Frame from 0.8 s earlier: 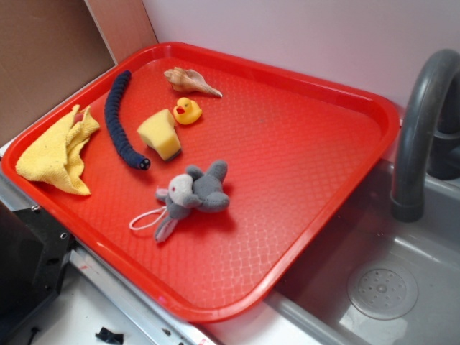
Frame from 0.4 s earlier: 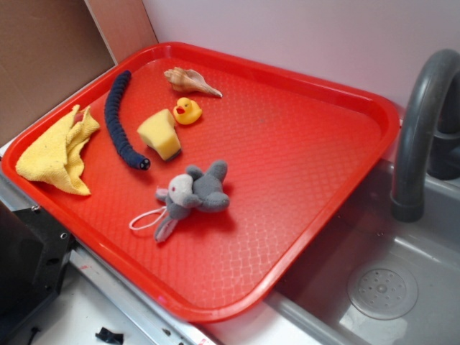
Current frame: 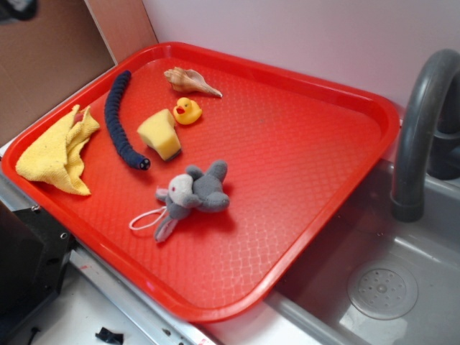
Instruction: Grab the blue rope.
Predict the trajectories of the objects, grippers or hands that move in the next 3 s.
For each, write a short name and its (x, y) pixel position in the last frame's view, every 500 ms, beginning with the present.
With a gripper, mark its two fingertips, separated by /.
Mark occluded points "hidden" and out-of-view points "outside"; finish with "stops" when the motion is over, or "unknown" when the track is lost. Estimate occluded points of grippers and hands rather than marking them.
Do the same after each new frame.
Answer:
blue rope: (113, 121) (113, 121) (113, 121) (114, 121) (117, 124) (117, 118) (102, 75)
robot's right gripper: outside/(15, 10) (53, 73)/(103, 44) (95, 117)/(139, 93) (101, 135)/(144, 114) (109, 134)/(137, 121) (108, 128)/(127, 121) (105, 54)/(125, 48)

